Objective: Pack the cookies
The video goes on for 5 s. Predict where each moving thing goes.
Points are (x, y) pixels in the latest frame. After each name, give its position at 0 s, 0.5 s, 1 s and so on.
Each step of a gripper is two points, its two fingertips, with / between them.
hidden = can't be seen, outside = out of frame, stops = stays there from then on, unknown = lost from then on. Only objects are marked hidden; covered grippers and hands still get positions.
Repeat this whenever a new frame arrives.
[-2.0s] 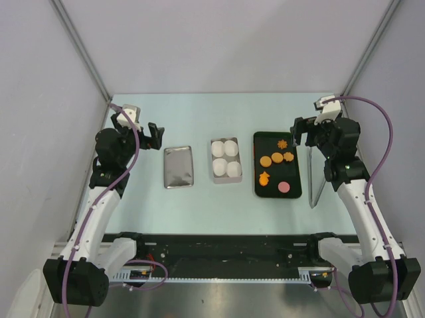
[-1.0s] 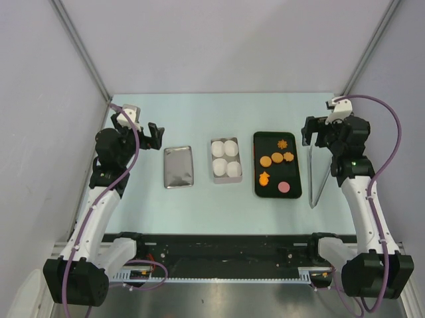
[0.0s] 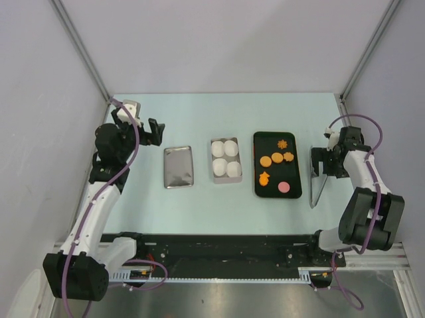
metal tongs: (318, 175) (318, 175) (318, 175) (316, 174) (316, 173) (317, 172) (317, 167) (317, 163) stops
robot's left gripper: (140, 118)/(163, 124) (142, 121)/(165, 126) (143, 122)/(166, 127) (144, 124)/(166, 130) (144, 125)/(166, 130) (145, 126)/(167, 131) (145, 127)/(167, 132) stops
robot's right gripper: (313, 176)/(335, 176) (310, 180)/(331, 182) (309, 181)/(330, 182) (304, 180)/(325, 179) (307, 181)/(328, 181) (308, 176)/(328, 174) (311, 167)/(329, 163) (308, 170)/(327, 169) (310, 168)/(328, 168) (310, 168)/(328, 168) (311, 166)/(324, 166)

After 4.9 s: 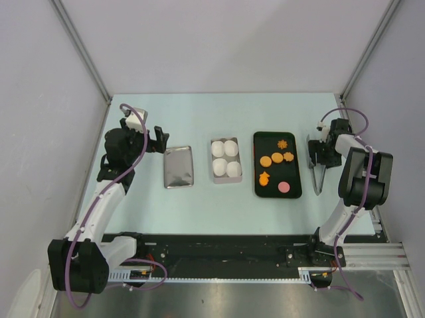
metal tongs: (317, 162) (317, 160) (318, 154) (318, 148) (311, 144) (296, 146) (285, 157) (283, 165) (282, 168) stops
robot's right gripper: (310, 167)/(326, 167) (313, 166)/(322, 166) (314, 154)/(325, 153) (314, 151)/(326, 149) (308, 145)/(320, 143) (291, 150)/(303, 146) (280, 164)/(291, 158) (279, 172)/(288, 166) stops

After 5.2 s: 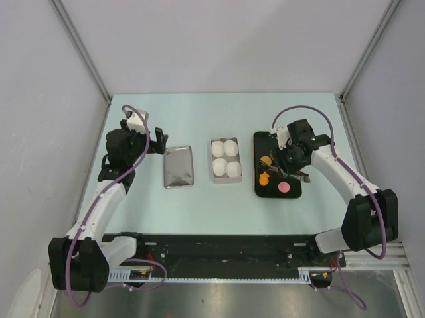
metal tongs: (284, 168) (284, 169) (283, 170) (283, 167) (277, 151) (261, 144) (251, 147) (249, 150) stops
round orange cookie: (266, 161) (266, 161) (266, 161) (266, 158) (260, 140) (243, 133) (233, 139) (230, 142) (230, 144) (230, 145) (230, 149)
robot's right gripper: (281, 174)/(290, 169) (280, 175)/(289, 170) (281, 174)/(288, 170) (282, 172)/(288, 168) (278, 153)/(285, 149) (259, 147)/(264, 142) (249, 152)/(255, 147) (247, 154)/(253, 149) stops

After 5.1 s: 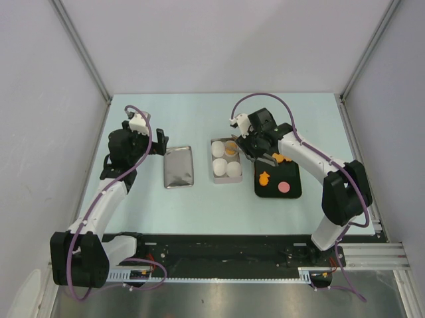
metal tongs: (250, 152) (250, 150) (258, 143) (272, 154) (287, 172) (293, 182) stops
robot's right gripper: (248, 157)/(255, 150) (248, 157)/(255, 150) (253, 146)/(260, 139) (282, 151)/(290, 145) (291, 180)/(298, 173) (289, 191)/(296, 183) (287, 190)/(294, 182) (285, 189)/(293, 182) (286, 189)/(292, 183) stops

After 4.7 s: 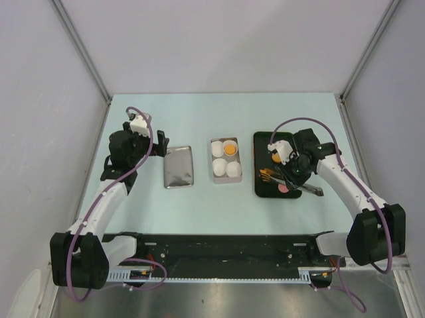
metal tongs: (290, 183) (290, 182) (291, 183) (291, 179) (286, 165) (269, 154) (253, 150) (243, 150) stops
fish-shaped orange cookie: (266, 176) (266, 175) (267, 174) (268, 171) (263, 156) (246, 143) (228, 139) (219, 141) (217, 143) (218, 146) (218, 150)
robot's right gripper: (289, 187)/(293, 183) (289, 188)/(296, 181) (289, 188)/(294, 184) (290, 184)/(294, 180) (285, 172)/(291, 167) (267, 157)/(272, 152) (250, 153)/(254, 148) (241, 154)/(245, 149) (239, 156)/(243, 151) stops

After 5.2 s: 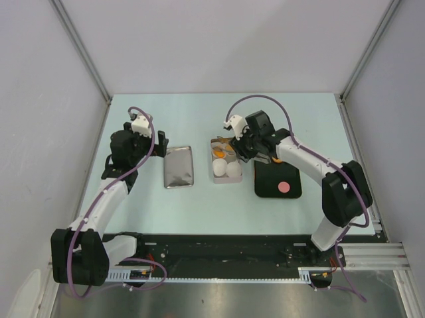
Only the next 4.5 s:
metal tongs: (240, 150) (250, 138) (291, 158) (298, 164) (298, 166) (297, 167) (298, 168) (299, 171) (303, 173) (306, 176)
robot's right gripper: (238, 157)/(244, 149) (248, 144)/(255, 137) (287, 159)/(297, 153) (294, 170)/(303, 164) (292, 172)/(301, 166) (294, 170)/(303, 164) (293, 173)/(302, 167) (293, 174)/(301, 169) (296, 178)/(304, 172) (299, 180)/(308, 175)

